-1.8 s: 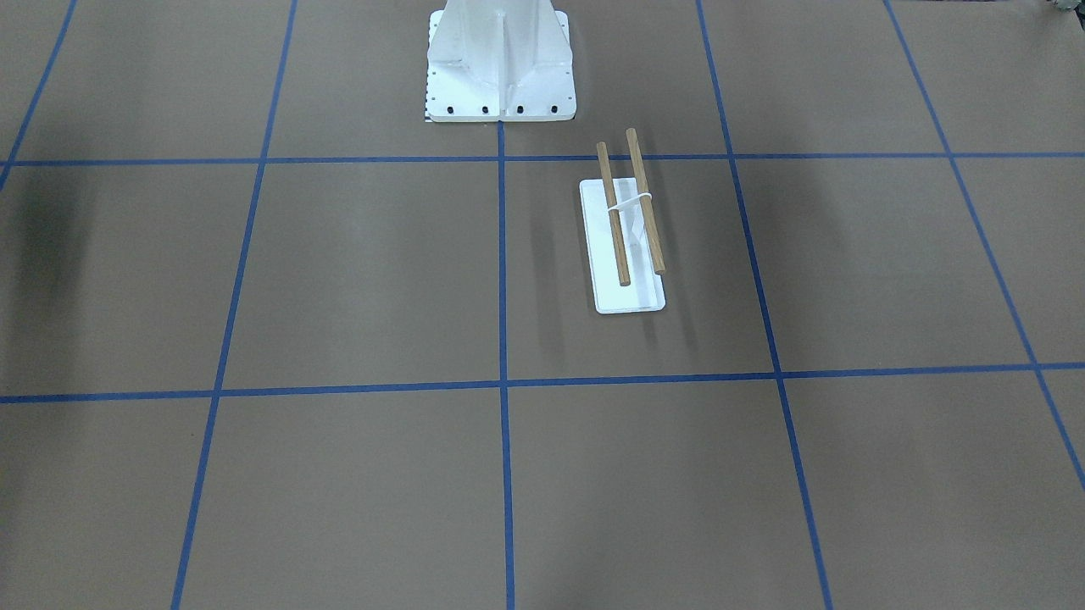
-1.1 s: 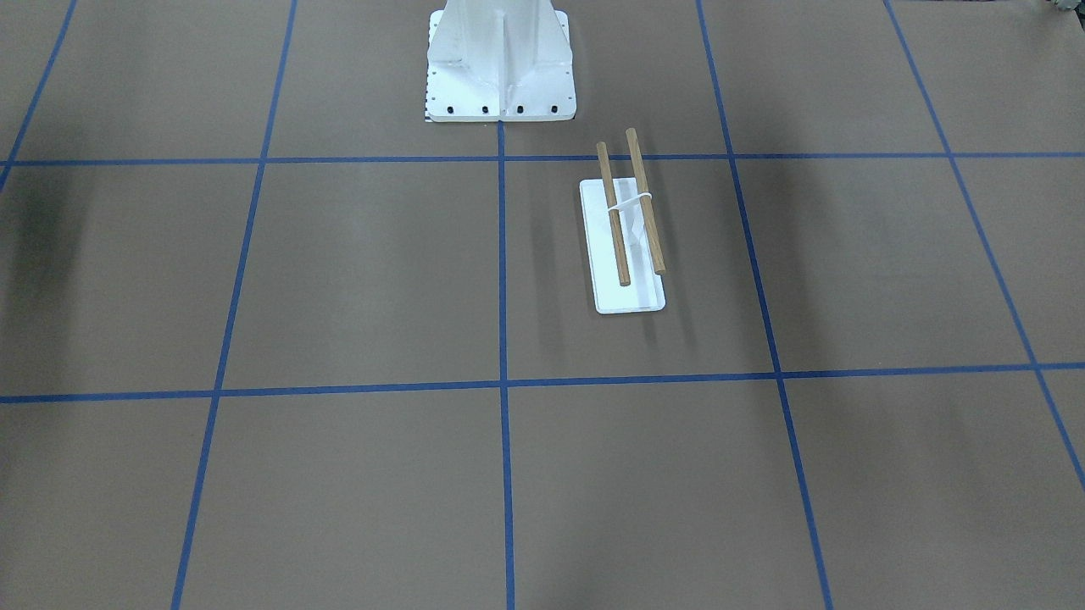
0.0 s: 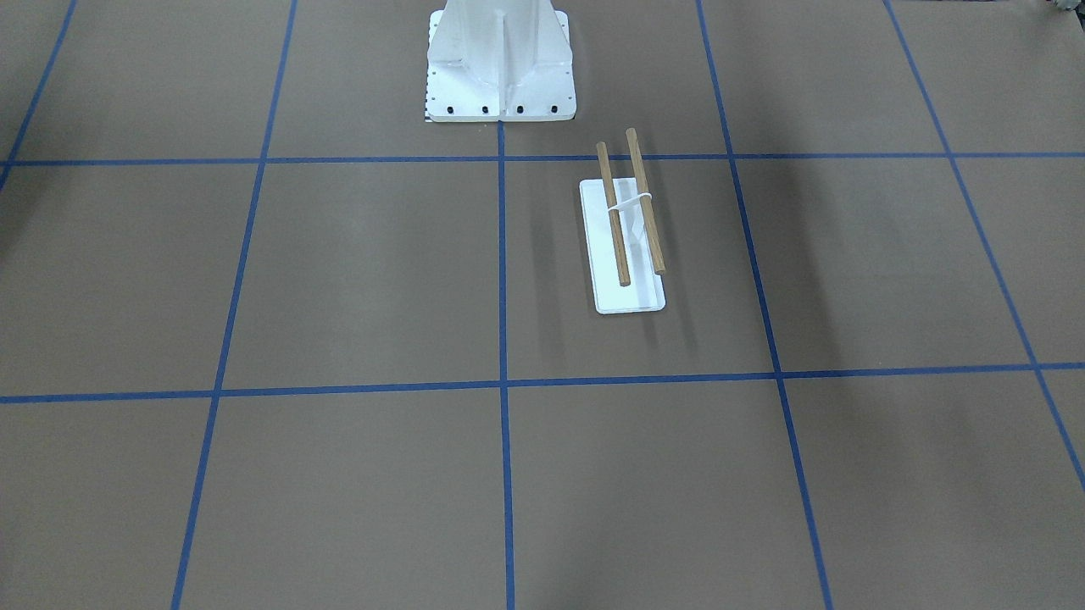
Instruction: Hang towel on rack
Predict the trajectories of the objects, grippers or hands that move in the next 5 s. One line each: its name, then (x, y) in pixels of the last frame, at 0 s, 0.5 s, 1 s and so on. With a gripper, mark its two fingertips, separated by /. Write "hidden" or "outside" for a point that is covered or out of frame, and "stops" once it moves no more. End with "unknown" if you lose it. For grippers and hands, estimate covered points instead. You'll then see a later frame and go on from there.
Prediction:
blue towel: hidden hidden hidden hidden hidden hidden hidden (93, 351) (176, 332) (277, 310) (367, 290)
robot's left gripper: outside outside outside outside outside outside outside/(1079, 277) (1009, 315)/(955, 309) (866, 315)/(817, 314) (741, 291)/(707, 299) (661, 274)/(659, 310)
robot's right gripper: outside outside outside outside outside outside outside outside (161, 333)/(157, 333) (272, 298)/(269, 298) (331, 274)/(327, 275)

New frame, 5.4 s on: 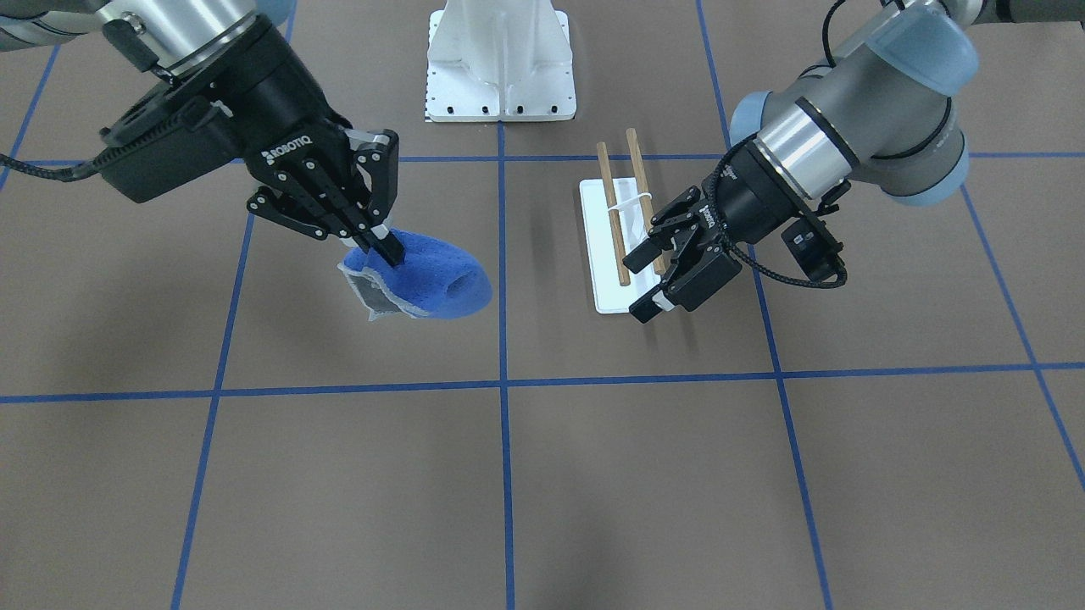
blue towel: (420, 278) (456, 261) (492, 244) (519, 230) (519, 226) (521, 234) (528, 267) (535, 301) (551, 309) (569, 311) (570, 288)
robot's left gripper: (630, 270)/(636, 314) (594, 249)/(600, 295) (575, 231)/(581, 276) (570, 231)/(577, 274) (566, 233)/(573, 273) (563, 249)/(563, 254) (568, 272)/(568, 272) (569, 279)/(569, 280) (595, 262)/(595, 262) (615, 260)/(614, 259) (642, 270)/(641, 269)
robot's right gripper: (399, 261)/(395, 262) (475, 242)/(471, 243) (505, 230)/(500, 232) (513, 192)/(509, 195) (518, 184)/(514, 186) (517, 189)/(513, 191) (510, 172)/(467, 199) (491, 139)/(418, 188) (474, 153)/(402, 200) (410, 200)/(334, 240) (361, 247)/(284, 279)

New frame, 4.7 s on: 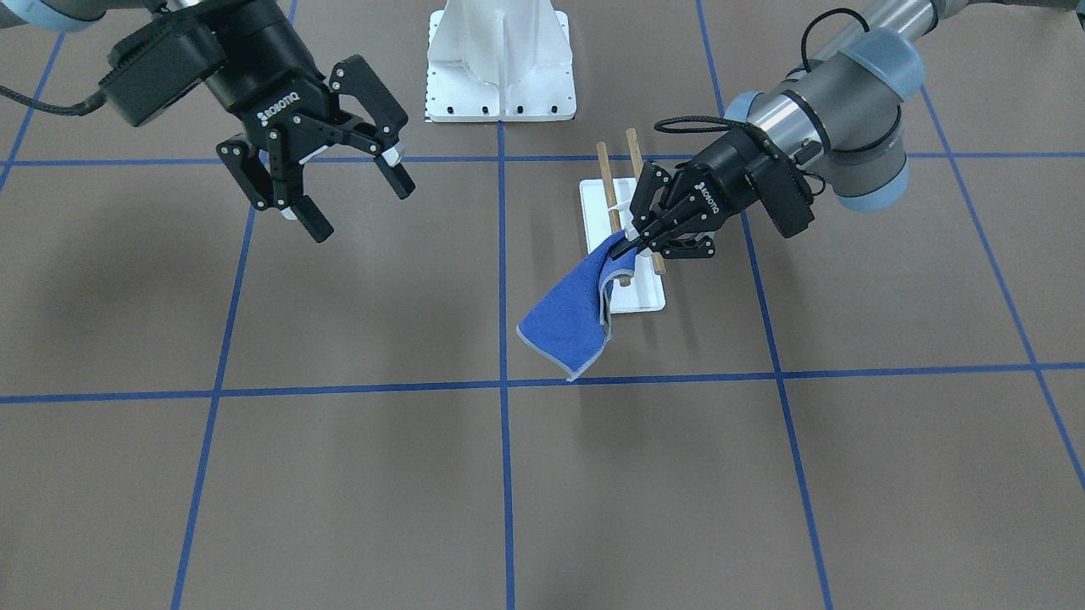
blue towel: (576, 312) (566, 274) (556, 235) (570, 203) (602, 184) (621, 176) (630, 176) (644, 186) (631, 191) stops
robot's left gripper: (628, 266)/(627, 265) (635, 258)/(634, 256) (582, 200)/(581, 199) (565, 155)/(564, 154) (633, 154)/(632, 153) (662, 165)/(662, 163) (679, 170)/(678, 169) (719, 200)/(705, 179) (751, 214)/(719, 170) (838, 257)/(797, 223) (970, 317)/(908, 302)
robot's right gripper: (387, 221)/(310, 258) (338, 262)/(261, 290) (242, 302)/(169, 319) (111, 353)/(41, 358) (64, 365)/outside (63, 367)/outside (63, 369)/outside (64, 369)/outside (63, 369)/outside (44, 373)/outside outside

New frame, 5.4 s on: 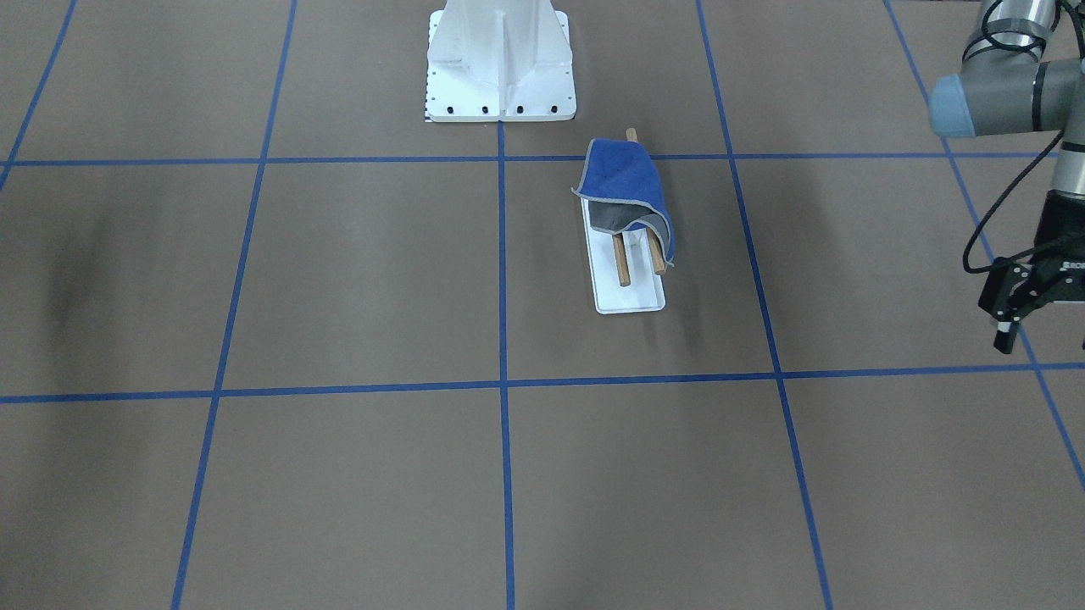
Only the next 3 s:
robot's left gripper: (1083, 352)/(1000, 349) outside/(1059, 339) outside/(1047, 300) outside/(1065, 279) stops

